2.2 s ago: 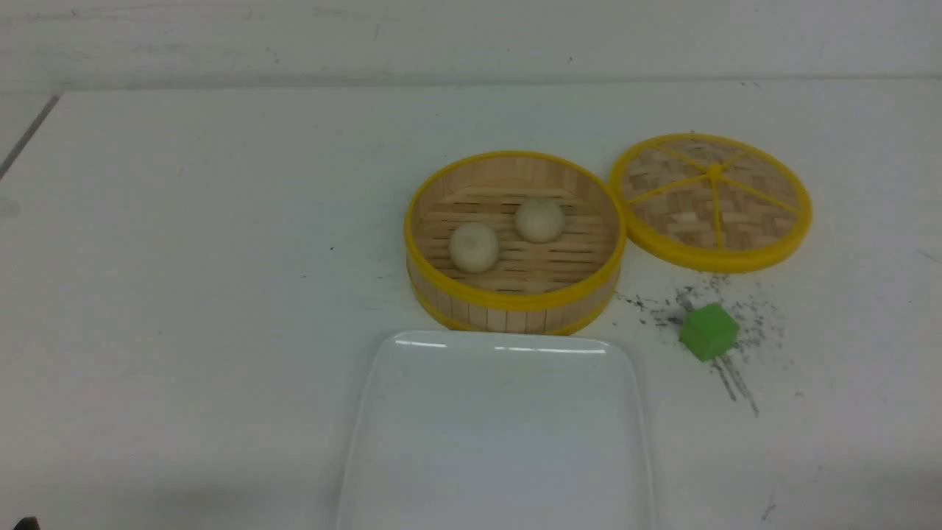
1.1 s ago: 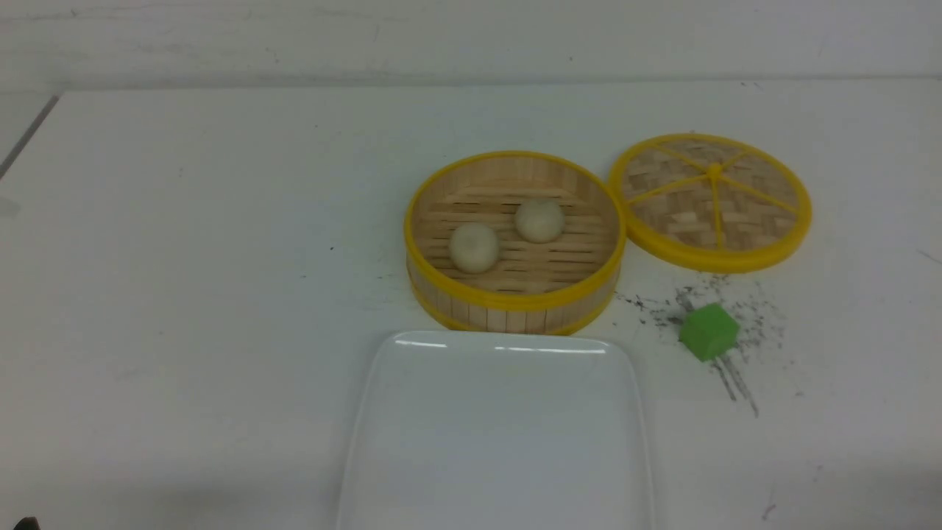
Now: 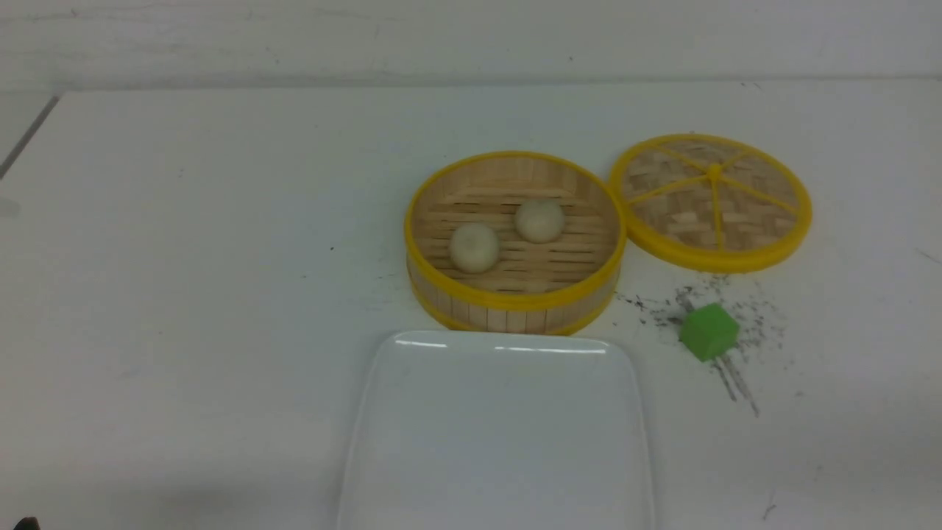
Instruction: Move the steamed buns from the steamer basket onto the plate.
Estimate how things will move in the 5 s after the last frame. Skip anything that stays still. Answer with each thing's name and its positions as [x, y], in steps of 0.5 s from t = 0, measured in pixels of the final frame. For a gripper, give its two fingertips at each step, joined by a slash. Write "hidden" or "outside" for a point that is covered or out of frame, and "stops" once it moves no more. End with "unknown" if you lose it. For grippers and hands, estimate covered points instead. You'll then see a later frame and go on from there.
robot's left gripper: outside outside outside outside outside/[21, 509] outside/[7, 446] outside/[3, 428] outside outside outside [37, 191]/[73, 178]
robot's right gripper: outside outside outside outside outside outside outside outside [875, 10]/outside [682, 127]/[709, 117] [597, 151]/[624, 137]

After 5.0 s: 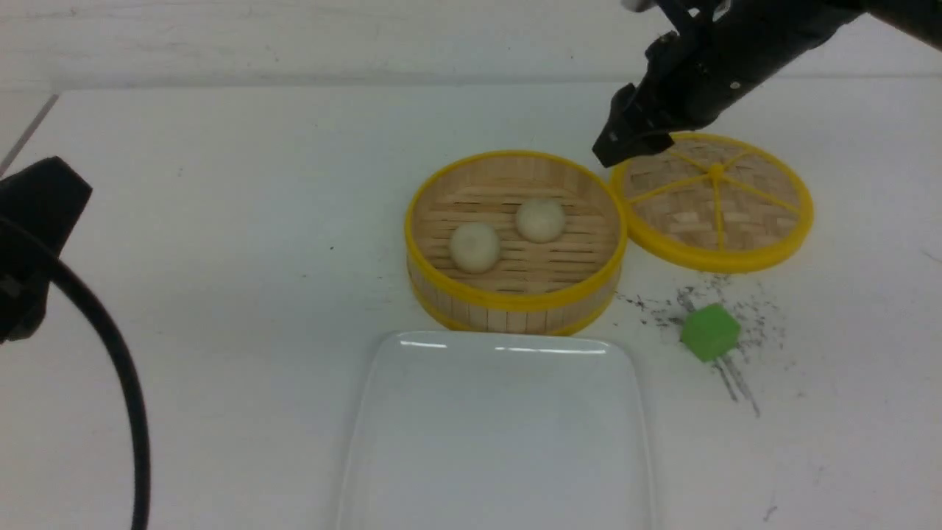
white steamed bun: [539, 219] [539, 219] [544, 216] [559, 196] [580, 140] [601, 83] [596, 301] [603, 504] [587, 518] [568, 525] [565, 527]
robot's left gripper: [37, 191]/[73, 178] [55, 207]/[93, 197] [54, 208]/[92, 199] [48, 210]/[89, 201] [26, 205]/[68, 195] [10, 203]/[53, 191] [35, 212]/[77, 202] [68, 225]/[112, 220] [92, 234]/[136, 232] [211, 241]/[245, 238] [327, 131]/[354, 128]
robot's right gripper: [597, 151]/[624, 137] [564, 189]/[588, 178] [514, 219]/[537, 207] [538, 211]/[561, 194] [552, 198]/[554, 197] [601, 36]/[603, 34] [595, 384]/[596, 382] [573, 481]/[574, 478] [571, 504]/[589, 476] [545, 411]/[584, 368] [728, 283]/[785, 233]

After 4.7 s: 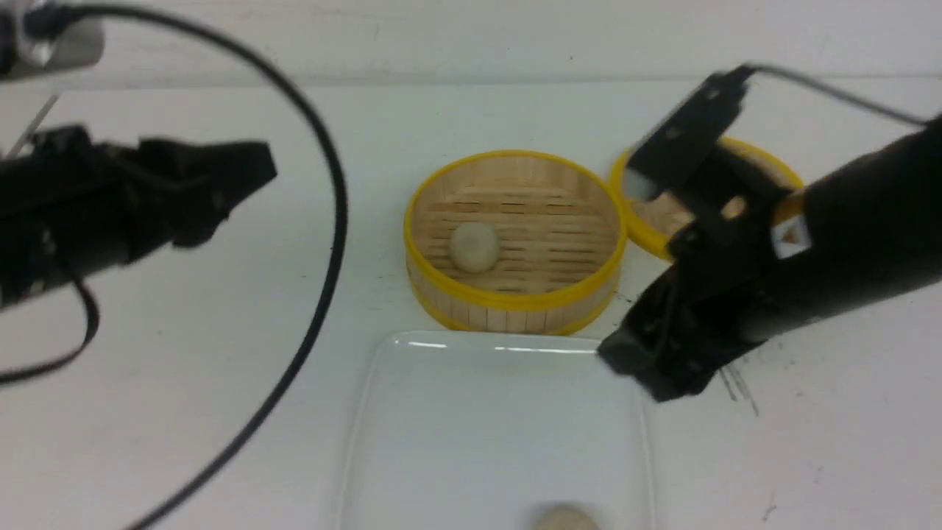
robot's left gripper: [243, 155]/[277, 154] [437, 152]/[460, 149] [476, 146]/[501, 144] [509, 187]/[530, 183] outside outside outside outside [315, 175]/[341, 189] [390, 174]/[427, 201] [439, 187]/[479, 206]
robot's right gripper: [603, 348]/[646, 302] [792, 278]/[856, 228] [833, 342]/[895, 288] [837, 338]/[899, 283] [826, 326]/[888, 272] [821, 331]/[886, 281] [835, 330]/[900, 279] [827, 322]/[893, 272] [820, 319]/[886, 270] [817, 322]/[882, 273] [812, 326]/[877, 279]

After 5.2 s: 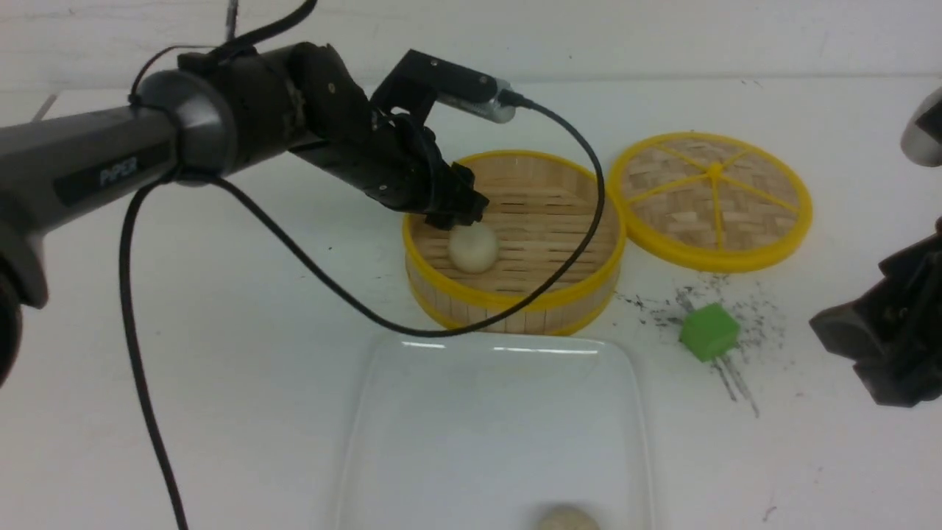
white steamed bun: [474, 246] [475, 247] [469, 256] [447, 278] [428, 307] [430, 383] [431, 458] [431, 480] [426, 485] stops
robot's left gripper: [446, 198]/[485, 216] [453, 222]/[492, 236] [480, 238]/[482, 239] [445, 64]/[449, 66] [445, 326]/[449, 327] [471, 459]/[474, 460] [433, 465]/[451, 478] [413, 385]/[473, 420] [299, 28]/[384, 66] outside outside
robot's right gripper: [811, 327]/[876, 279] [811, 329]/[876, 282] [810, 329]/[869, 286] [807, 319]/[860, 280] [796, 304]/[849, 265] [804, 317]/[857, 278] [804, 319]/[857, 280] [799, 311]/[852, 272] [810, 225]/[869, 185] outside outside

